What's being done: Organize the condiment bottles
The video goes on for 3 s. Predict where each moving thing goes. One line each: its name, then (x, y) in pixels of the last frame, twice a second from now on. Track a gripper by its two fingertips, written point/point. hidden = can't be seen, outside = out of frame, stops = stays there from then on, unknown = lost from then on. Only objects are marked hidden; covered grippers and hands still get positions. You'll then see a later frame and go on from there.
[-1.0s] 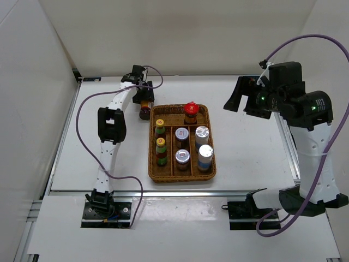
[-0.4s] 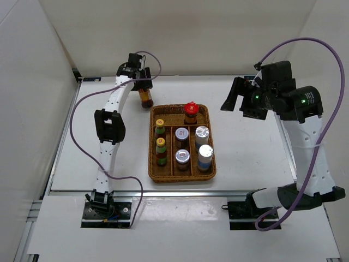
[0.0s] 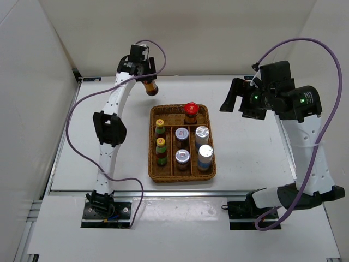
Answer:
red-lidded sauce jar: (149, 85) (165, 90) (168, 101) (167, 109) (167, 114) stops
robot's left gripper: (143, 79)/(155, 78) (159, 84)/(172, 84) (163, 95)/(176, 97) (161, 103)/(174, 105) (160, 108)/(176, 110) (151, 80)/(169, 83) (84, 85)/(105, 78)
robot's right gripper: (221, 108)/(242, 114) (221, 115)/(241, 120) (223, 124)/(244, 129) (224, 127)/(245, 131) (223, 122)/(244, 124) (231, 111)/(254, 113) (244, 106)/(268, 111)

